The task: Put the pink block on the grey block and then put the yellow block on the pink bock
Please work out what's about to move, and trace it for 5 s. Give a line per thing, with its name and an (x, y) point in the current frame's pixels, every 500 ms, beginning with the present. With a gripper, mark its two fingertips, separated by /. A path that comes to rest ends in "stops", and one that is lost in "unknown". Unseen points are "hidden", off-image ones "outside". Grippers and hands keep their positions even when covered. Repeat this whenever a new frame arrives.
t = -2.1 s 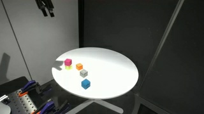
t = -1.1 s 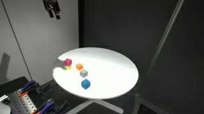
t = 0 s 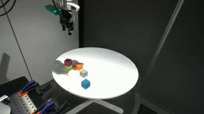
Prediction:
gripper: (70, 35)/(64, 31) (72, 41)/(66, 38) (72, 44)/(67, 41) (72, 44)/(67, 41) (71, 45)/(65, 42) (73, 49)/(66, 46) (73, 52)/(65, 50) (73, 54)/(65, 53) (73, 56)/(65, 55) (73, 58)/(65, 57) (72, 60)/(64, 58)

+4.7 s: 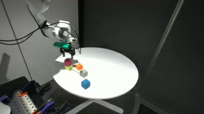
pink block: (68, 62) (68, 62) (68, 62) (68, 62) (67, 59) (67, 55) (69, 51) (74, 51) (79, 53) (81, 56) (81, 59)
gripper: (72, 59)/(65, 57) (72, 60)/(64, 59) (72, 62)/(64, 60) (70, 63)/(66, 62) (69, 61)/(65, 61) (69, 56)/(65, 55) (71, 52)/(67, 51) (75, 52)/(72, 50) (80, 53)/(77, 51) (82, 57)/(80, 55) (82, 60)/(79, 58)

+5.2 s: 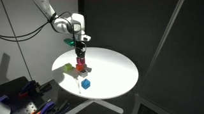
pink block: (81, 61) (81, 64) (82, 66) (83, 67) (83, 68) stops
gripper: (82, 61)/(79, 59) (82, 65)/(79, 63) (83, 66)/(80, 64) (84, 67)/(81, 65) (84, 68)/(81, 66) (84, 69)/(81, 66) (85, 69)/(80, 65) (85, 68)/(80, 64) (83, 62)/(78, 59) (79, 56)/(73, 53) (75, 56)/(69, 53)

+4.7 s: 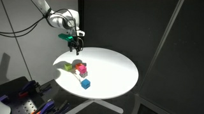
gripper: (77, 55)/(71, 52) (73, 57)/(67, 54) (71, 59)/(65, 57) (71, 60)/(64, 57) (70, 61)/(64, 58) (71, 62)/(64, 59) (70, 64)/(63, 61) (71, 65)/(65, 62) (71, 65)/(65, 62) (72, 66)/(67, 63) (72, 67)/(67, 64)

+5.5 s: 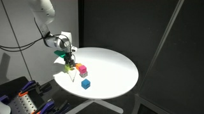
yellow block: (69, 67) (68, 67) (66, 64) (65, 59) (66, 55) (68, 53) (71, 54) (76, 57) (80, 60) (82, 62) (83, 61)
gripper: (71, 68)/(68, 65) (70, 67)/(67, 65) (68, 64)/(66, 62) (67, 59)/(64, 58) (68, 55)/(65, 54) (69, 52)/(66, 51) (73, 54)/(70, 52) (77, 57)/(75, 55) (82, 60)/(80, 58) (83, 61)/(81, 59) (83, 61)/(81, 59)

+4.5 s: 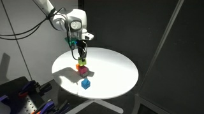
gripper: (83, 61)/(81, 59) (83, 61)/(81, 59) (84, 60)/(82, 58) (86, 59)/(83, 57) (85, 62)/(83, 59) (86, 63)/(83, 61) (86, 64)/(83, 61) (87, 64)/(83, 60) (87, 60)/(83, 56) (86, 54)/(82, 50) (82, 47)/(76, 45)

